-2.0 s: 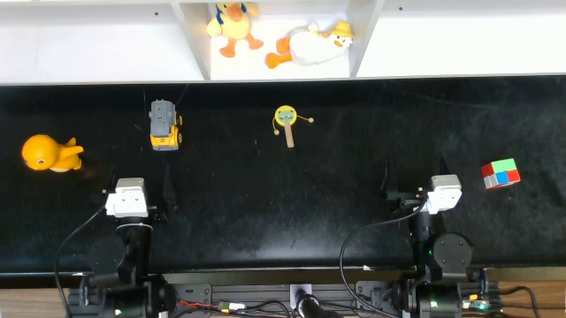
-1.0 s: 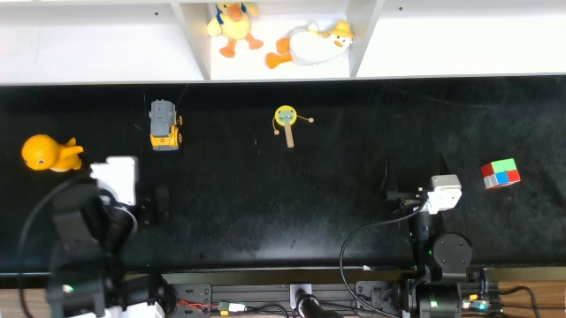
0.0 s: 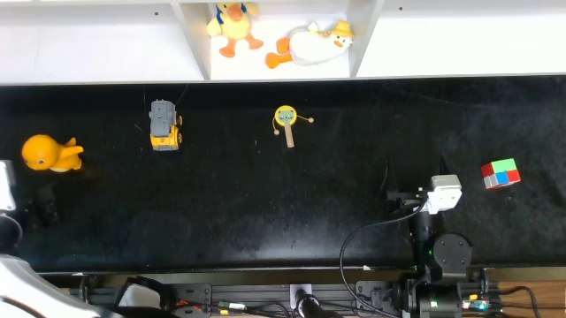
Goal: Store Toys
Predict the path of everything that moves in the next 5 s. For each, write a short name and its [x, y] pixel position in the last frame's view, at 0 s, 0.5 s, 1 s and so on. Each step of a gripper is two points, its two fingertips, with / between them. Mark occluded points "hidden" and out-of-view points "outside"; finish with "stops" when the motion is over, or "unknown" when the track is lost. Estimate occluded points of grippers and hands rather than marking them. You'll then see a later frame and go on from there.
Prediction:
orange dinosaur toy: [51, 154] [51, 154] [48, 149] [42, 145] [35, 105] [38, 73] [48, 53] [47, 46] stops
robot's left gripper: [2, 190]/[54, 182] [9, 163]/[57, 159] [24, 156]/[45, 154] [35, 155]/[38, 155] [23, 110]/[26, 109] [25, 66]/[28, 65] [40, 51]/[43, 51] [27, 48]/[30, 48] [33, 42]/[36, 42] [37, 43]/[40, 43] [17, 46]/[68, 41]

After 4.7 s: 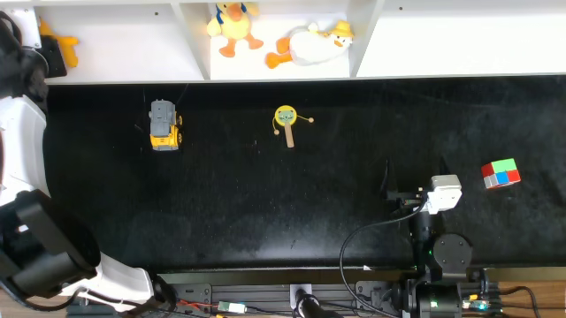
grey and yellow toy truck: [165, 125] [165, 125] [165, 125] [165, 125] [165, 125] [165, 125] [167, 124] [165, 126] [155, 123] [155, 88] [163, 54]
robot's left gripper: [28, 45]/[51, 43] [18, 47]/[69, 42] [21, 48]/[71, 43] [12, 62]/[65, 55] [67, 120]/[116, 113] [141, 129]/[183, 125] [157, 131]/[179, 128] [156, 130]/[176, 127] [139, 131]/[159, 127] [135, 89]/[157, 86] [150, 54]/[170, 52]

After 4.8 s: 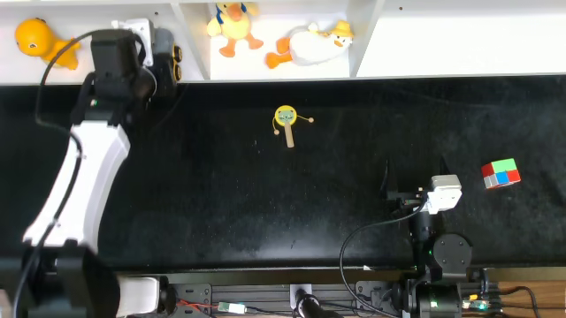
grey and yellow toy truck: [164, 57] [163, 51] [162, 45] stops
robot's left gripper: [148, 60]/[169, 58] [144, 47]/[173, 44] [129, 79]/[174, 74] [101, 127]/[154, 121] [128, 165]/[174, 162] stops
robot's right gripper: [392, 159]/[441, 156] [392, 159]/[441, 156] [392, 159]/[441, 156] [392, 159]/[441, 156] [392, 159]/[441, 156] [392, 159]/[441, 156] [392, 159]/[442, 156] [375, 156]/[423, 163] [302, 145]/[347, 146] [279, 140]/[320, 141] [276, 141]/[316, 143]

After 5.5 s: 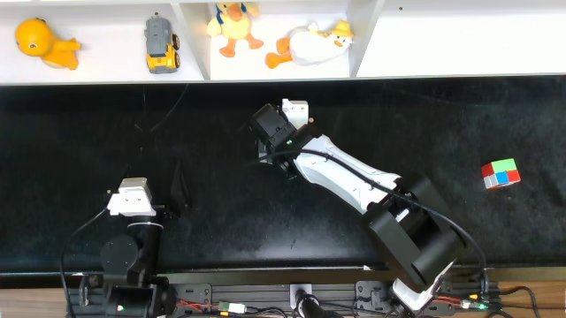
yellow rattle drum: [287, 123] [287, 123] [287, 123] [291, 126] [300, 139] hidden [403, 58] [396, 46] [394, 39] stops
robot's right gripper: [275, 147]/[315, 146] [285, 149]/[305, 148] [286, 144]/[299, 143] [289, 141]/[294, 140] [319, 174]/[323, 174] [400, 163]/[405, 164] [409, 90]/[415, 89] [390, 60]/[395, 59] [376, 67]/[416, 59] [394, 147]/[442, 141] [397, 156]/[446, 151]

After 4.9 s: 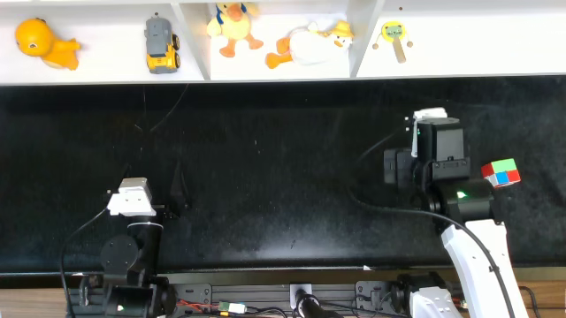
multicoloured puzzle cube: [501, 173] [501, 173] [501, 173] [501, 173] [501, 173] [498, 173] [505, 134] [512, 96] [499, 57] [483, 40] [478, 39]
robot's right gripper: [397, 158]/[446, 153] [468, 182]/[520, 185] [507, 208]/[554, 207] [484, 187]/[527, 180] [484, 178]/[525, 175] [487, 177]/[513, 176] [486, 172]/[507, 171] [503, 104]/[528, 101] [491, 57]/[513, 55] [468, 46]/[511, 43] [459, 98]/[507, 97]

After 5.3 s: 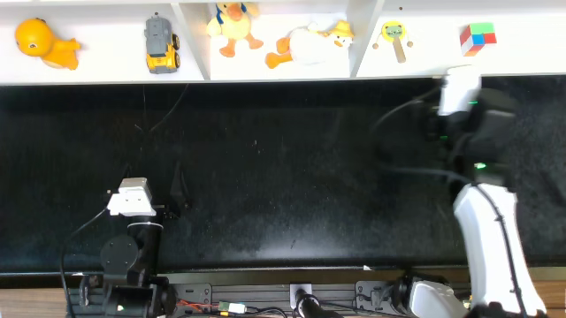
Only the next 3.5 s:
robot's right gripper: [417, 102]/[465, 93] [388, 131]/[440, 127] [392, 157]/[443, 156] stops

